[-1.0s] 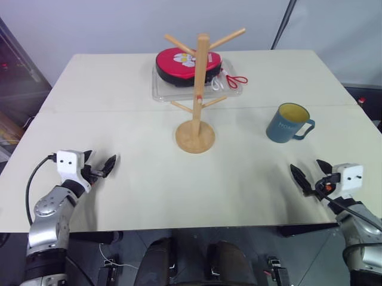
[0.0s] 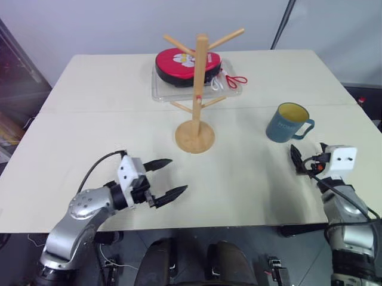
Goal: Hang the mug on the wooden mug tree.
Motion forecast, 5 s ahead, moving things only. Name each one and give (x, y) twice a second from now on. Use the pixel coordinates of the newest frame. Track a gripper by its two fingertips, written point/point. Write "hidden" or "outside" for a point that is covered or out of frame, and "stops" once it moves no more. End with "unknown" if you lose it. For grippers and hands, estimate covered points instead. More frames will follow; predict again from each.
blue mug with yellow interior: (289, 123) (289, 123) (289, 123) (288, 122) (287, 126) (211, 141) (184, 127) (181, 123) (178, 119) (180, 116) (191, 119)
left gripper: (173, 160)/(188, 185) (186, 151)/(201, 178) (186, 151)/(202, 178) (187, 148)/(203, 175) (187, 147)/(204, 173) (159, 133)/(177, 154) (140, 126)/(160, 145) (141, 123)/(160, 144) (141, 121)/(160, 143) (141, 119)/(159, 142) (113, 128)/(135, 139)
right gripper: (292, 144)/(321, 142) (297, 137)/(325, 138) (295, 135)/(321, 135) (298, 129)/(311, 123) (303, 131)/(308, 128) (230, 123)/(233, 120) (205, 110)/(208, 107) (201, 108)/(204, 104) (197, 106)/(201, 102) (193, 108)/(208, 97) (230, 129)/(249, 116)

